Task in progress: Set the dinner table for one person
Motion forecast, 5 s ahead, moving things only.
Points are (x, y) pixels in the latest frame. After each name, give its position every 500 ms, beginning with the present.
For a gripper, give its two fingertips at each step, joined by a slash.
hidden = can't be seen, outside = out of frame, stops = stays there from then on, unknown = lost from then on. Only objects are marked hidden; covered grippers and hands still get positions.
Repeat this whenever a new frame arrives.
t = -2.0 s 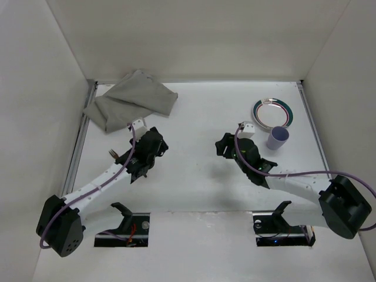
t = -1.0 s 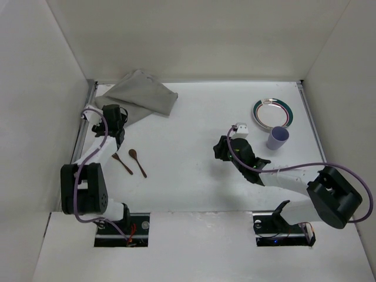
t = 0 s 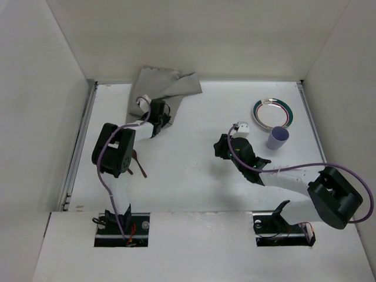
grey cloth placemat: (161, 93) (191, 110) (198, 115) (198, 116) (197, 116) (197, 116) (198, 119) (198, 119) (196, 123) (201, 131) (201, 132)
robot's left gripper: (165, 119)/(167, 117) (197, 138)/(201, 136) (178, 135)/(184, 131) (145, 147)/(150, 141) (144, 152)/(149, 145) (144, 152)/(149, 146) (156, 152)/(163, 145) (168, 146)/(170, 144) (149, 141)/(150, 139) (142, 150)/(147, 144) (156, 172)/(165, 163)
robot's right gripper: (215, 144)/(223, 145) (219, 141)/(228, 142) (218, 140)/(218, 140) (174, 125)/(186, 122) (164, 132)/(176, 124) (170, 131)/(172, 129) (179, 125)/(179, 125) (199, 115)/(199, 115) (242, 135)/(242, 135) (250, 144)/(250, 144) (250, 146)/(250, 146)

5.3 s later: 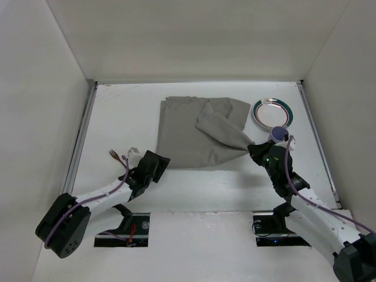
grey cloth placemat: (201, 132) (200, 131) (197, 127) (195, 121) (190, 118) (185, 115) (186, 125) stops
robot's left gripper: (163, 170)/(169, 160) (167, 162)/(168, 159) (155, 137)/(156, 136) (139, 91)/(140, 89) (135, 66)/(136, 65) (141, 113)/(141, 111) (141, 152)/(144, 148) (144, 137)/(151, 130) (140, 117)/(148, 111) (144, 121)/(149, 118) (143, 120)/(145, 119)
robot's right gripper: (249, 146)/(249, 146) (249, 147)/(249, 147) (248, 133)/(248, 133) (263, 87)/(263, 87) (234, 56)/(234, 56) (233, 93)/(233, 93) (231, 146)/(232, 146) (240, 140)/(249, 145) (217, 110)/(230, 112) (207, 125)/(213, 125) (216, 115)/(226, 115)

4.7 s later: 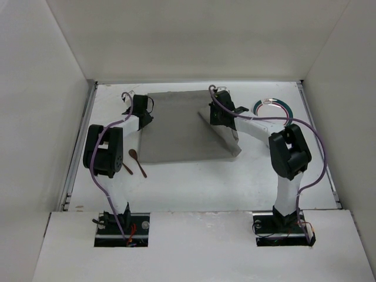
robot's left gripper: (145, 121)/(147, 120) (143, 120)/(145, 118) (143, 119)/(145, 118) (141, 123)/(142, 122) (143, 119)/(147, 116) (149, 116)/(154, 113) (147, 117)/(148, 116) (140, 115)/(142, 114) (135, 118)/(142, 113) (164, 147)/(170, 144) (153, 154)/(158, 150)
robot's right gripper: (213, 120)/(213, 120) (206, 121)/(218, 120) (219, 122)/(219, 122) (242, 117)/(247, 118) (234, 117)/(244, 120) (231, 116)/(241, 119) (229, 116)/(239, 119) (229, 116)/(239, 119) (238, 124)/(247, 128) (230, 150)/(230, 150) (230, 149)/(234, 152)

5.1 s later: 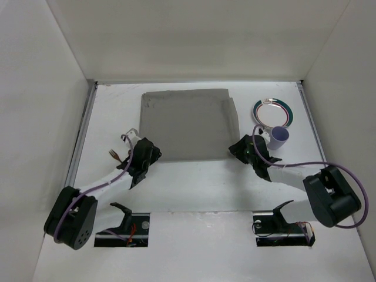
green-rimmed white plate: (273, 115) (273, 115) (273, 115) (273, 115) (273, 115) (272, 114) (272, 113) (271, 113) (271, 113) (269, 110) (270, 102)
robot's left gripper: (153, 153)/(158, 149) (174, 142)/(182, 140) (179, 142)/(187, 141) (178, 143)/(187, 141) (180, 143)/(188, 142) (175, 141)/(182, 139) (172, 140)/(180, 138) (170, 140)/(178, 137) stops
robot's right gripper: (230, 148)/(235, 151) (243, 126)/(245, 127) (289, 108)/(296, 116) (297, 118)/(301, 127) (290, 123)/(291, 128) (290, 120)/(292, 124) (290, 119)/(291, 123) (286, 114)/(288, 119) (293, 114)/(296, 120) (278, 121)/(280, 126) (277, 120)/(277, 122)

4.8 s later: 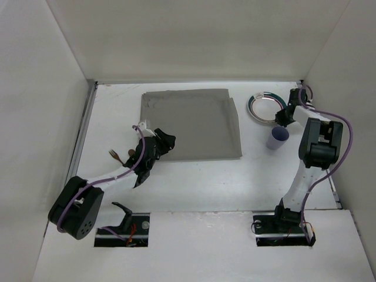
green-rimmed white plate: (267, 107) (275, 94) (242, 90) (197, 114) (184, 132) stops
purple cup: (278, 137) (278, 137) (278, 137) (278, 137) (278, 137) (278, 137) (278, 137) (278, 137) (275, 133) (241, 111) (215, 100)
robot's left gripper: (167, 140)/(174, 136) (169, 140)/(176, 137) (167, 140)/(174, 137) (155, 136)/(162, 132) (153, 138)/(160, 135) (155, 139)/(162, 136) (161, 141)/(169, 138) stops
robot's right gripper: (277, 121)/(278, 123) (286, 111)/(286, 111) (276, 86)/(276, 86) (203, 124)/(203, 124) (203, 133)/(203, 133) (207, 128)/(215, 132) (266, 108)/(269, 110) (286, 130)/(294, 135) (287, 141)/(287, 141) (251, 103)/(251, 103) (219, 94)/(219, 94)

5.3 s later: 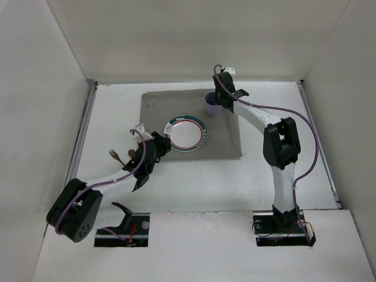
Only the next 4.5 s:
wooden spoon: (137, 163) (137, 163) (137, 163) hidden hidden (137, 163) hidden hidden hidden (218, 134)
robot's left gripper: (161, 142)/(169, 139) (159, 143)/(167, 139) (152, 143)/(160, 139) (137, 158)/(140, 156) (137, 172)/(142, 169) (138, 169)/(140, 168) (135, 158)/(138, 157) (196, 136)/(199, 135) (220, 138)/(222, 138) (218, 139)/(222, 139)
robot's right gripper: (221, 99)/(221, 99) (224, 98)/(227, 98) (223, 98)/(234, 100) (222, 131)/(222, 131) (216, 135)/(218, 135) (215, 136)/(216, 136) (219, 135)/(221, 135) (238, 129)/(242, 130) (243, 129)/(247, 131) (242, 130)/(246, 132)

